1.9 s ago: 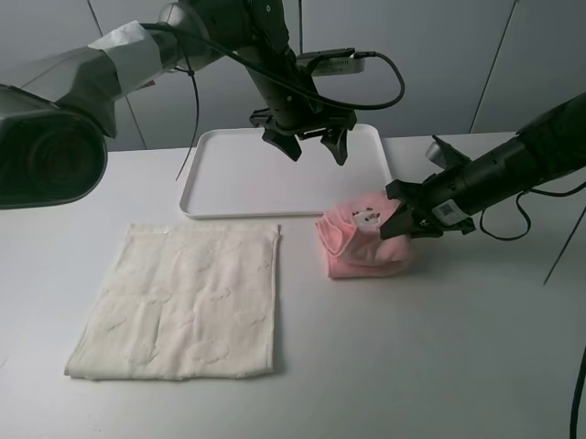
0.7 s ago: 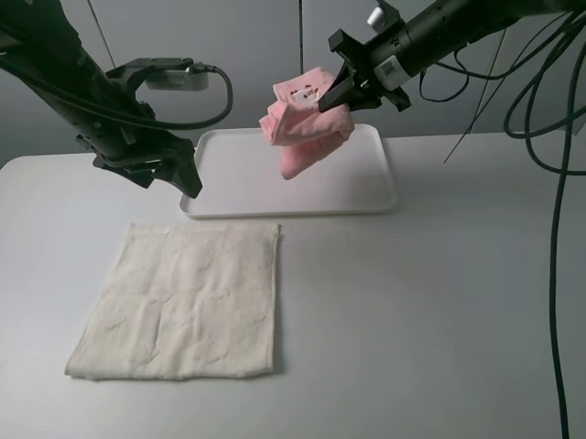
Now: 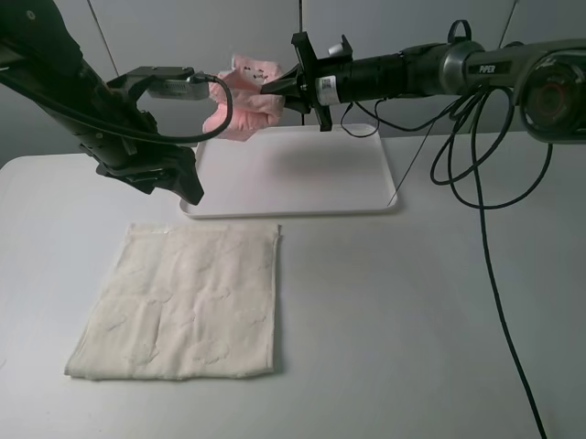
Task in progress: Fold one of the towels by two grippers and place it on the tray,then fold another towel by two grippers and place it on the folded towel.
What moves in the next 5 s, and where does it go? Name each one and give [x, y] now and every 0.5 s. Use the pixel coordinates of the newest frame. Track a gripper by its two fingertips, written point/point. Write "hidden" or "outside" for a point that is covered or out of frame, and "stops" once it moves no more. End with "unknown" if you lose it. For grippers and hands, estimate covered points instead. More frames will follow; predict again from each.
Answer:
pink towel: [244, 100] [263, 165] stops
left gripper: [149, 194]/[197, 205] [149, 194]/[197, 205] [145, 203]/[191, 217] [141, 208]/[184, 225] [130, 205]/[166, 224] [93, 211]/[124, 237] [62, 263]/[71, 318] [51, 320]/[65, 361] [63, 343]/[73, 386] [66, 358]/[73, 404] [68, 362]/[70, 412]
right gripper: [261, 89]/[266, 94] [276, 155]/[280, 161] [282, 120]/[299, 139] [306, 94]/[335, 120] [363, 108]/[404, 119] [364, 175]/[410, 171] [310, 285]/[351, 270] [271, 359]/[309, 348] [252, 394]/[284, 380] [253, 398]/[283, 381] [247, 406]/[277, 383]

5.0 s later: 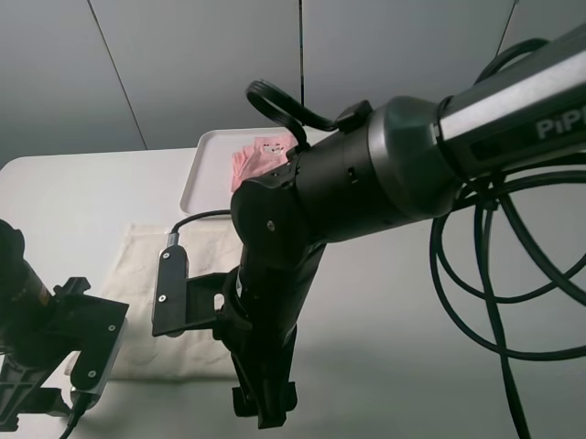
cream towel: [184, 304] [184, 304] [184, 304] [184, 306] [184, 309] [185, 310] [186, 312] [190, 304] [199, 282] [207, 261] [210, 255]
left gripper: [68, 362]/[70, 412] [68, 362]/[70, 412] [68, 362]/[70, 412] [68, 362]/[70, 412] [69, 362]/[71, 405] [71, 363]/[73, 391] [74, 363]/[74, 376] [85, 344]/[85, 350] [106, 300]/[106, 306] [123, 254]/[124, 262] [131, 242]/[133, 248]
right gripper: [247, 406]/[277, 383] [252, 413]/[272, 379] [254, 416]/[269, 376] [255, 402]/[264, 377] [256, 385]/[260, 379] [254, 385]/[259, 379] [253, 385]/[257, 379] [254, 368]/[259, 362] [261, 327]/[266, 322] [272, 281]/[277, 278] [275, 260]/[279, 257]

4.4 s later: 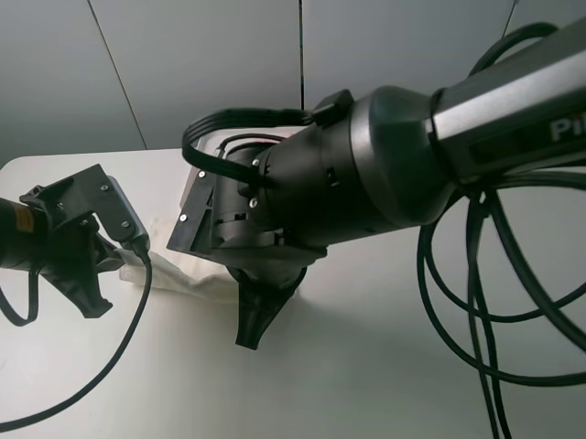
cream towel: [207, 262] [209, 256] [212, 249] [214, 243] [213, 248] stops
left gripper: [121, 257]/[123, 264] [129, 244]/[131, 251] [138, 232]/[140, 237] [146, 219]/[149, 224] [131, 224]/[145, 233] [108, 235]/[142, 243] [97, 245]/[142, 252] stops
right gripper: [272, 285]/[277, 282] [274, 264]/[279, 261] [277, 243]/[281, 240] [279, 221]/[284, 219] [293, 241]/[309, 222] [279, 244]/[321, 215] [266, 245]/[323, 213] [270, 253]/[328, 229] [269, 251]/[327, 240] [268, 247]/[325, 241] [274, 253]/[327, 247]

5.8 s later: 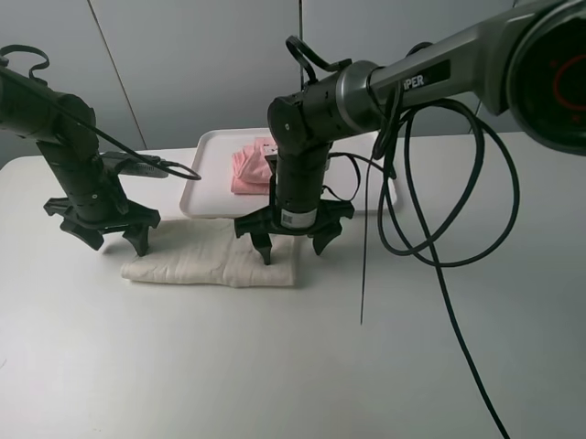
cream towel: [213, 252] [213, 253] [211, 252] [209, 251] [196, 252] [183, 253] [173, 254] [171, 254] [169, 254] stops
left gripper: [97, 250]/[142, 256] [97, 250]/[142, 256] [97, 250]/[142, 256] [97, 250]/[142, 256] [97, 250]/[142, 256] [97, 250]/[142, 256] [97, 250]/[142, 256] [97, 249]/[142, 256] [98, 249]/[142, 256] [95, 243]/[139, 251] [82, 209]/[127, 217]
right gripper: [267, 265]/[318, 255] [266, 268]/[304, 259] [267, 260]/[291, 252] [267, 252]/[278, 246] [232, 243]/[241, 240] [197, 234]/[205, 235] [170, 231]/[176, 234] [167, 243]/[173, 245] [161, 242]/[168, 245] stops

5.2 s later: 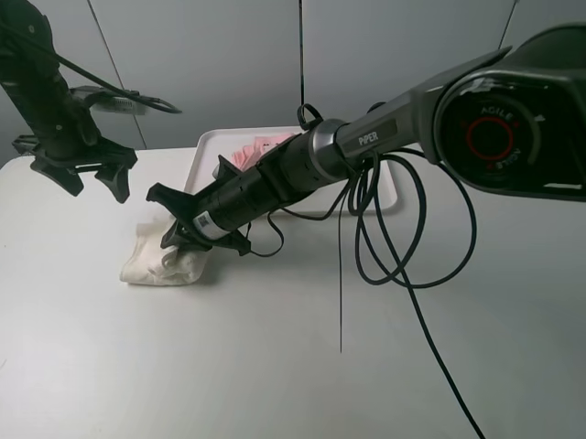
cream towel: [166, 253] [157, 248] [158, 247] [160, 245] [161, 244] [161, 244] [161, 244] [159, 247] [155, 247] [157, 212] [184, 168]
left gripper: [76, 196]/[123, 203] [72, 180]/[118, 188] [74, 181]/[121, 189] [77, 182]/[123, 189] [79, 182]/[125, 189] [82, 183]/[127, 189] stops
right gripper: [162, 246]/[168, 249] [129, 228]/[157, 245] [147, 228]/[180, 244] [166, 228]/[203, 244] [178, 230]/[220, 244] [173, 237]/[215, 249] [172, 238]/[211, 250] [178, 247]/[203, 251] [178, 244]/[187, 244] [173, 198]/[181, 197] [200, 155]/[207, 156]

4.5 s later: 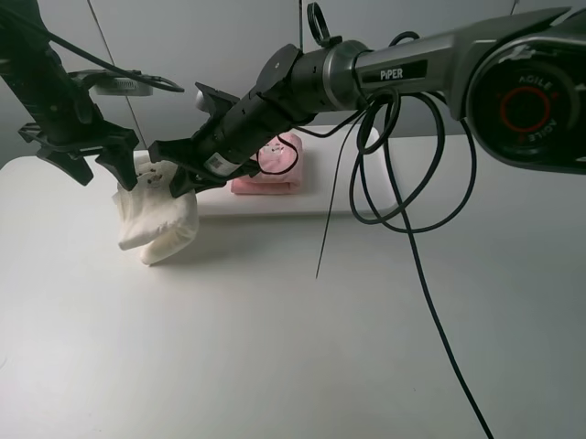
cream towel: [157, 210] [185, 166] [205, 127] [224, 112] [239, 128] [252, 148] [254, 149] stops
left gripper: [85, 186]/[130, 190] [85, 186]/[130, 190] [85, 186]/[130, 190] [85, 186]/[130, 190] [85, 186]/[130, 191] [85, 185]/[130, 191] [81, 172]/[127, 176] [77, 158]/[124, 162] outside outside outside
right gripper: [173, 196]/[180, 195] [201, 154]/[208, 154] [222, 117]/[229, 118] [241, 102]/[248, 104] [256, 119]/[263, 122] [271, 141]/[279, 143] [304, 111]/[335, 105] [338, 81]/[392, 68] [415, 128]/[453, 127] [502, 194]/[516, 211] [562, 242]/[570, 268]

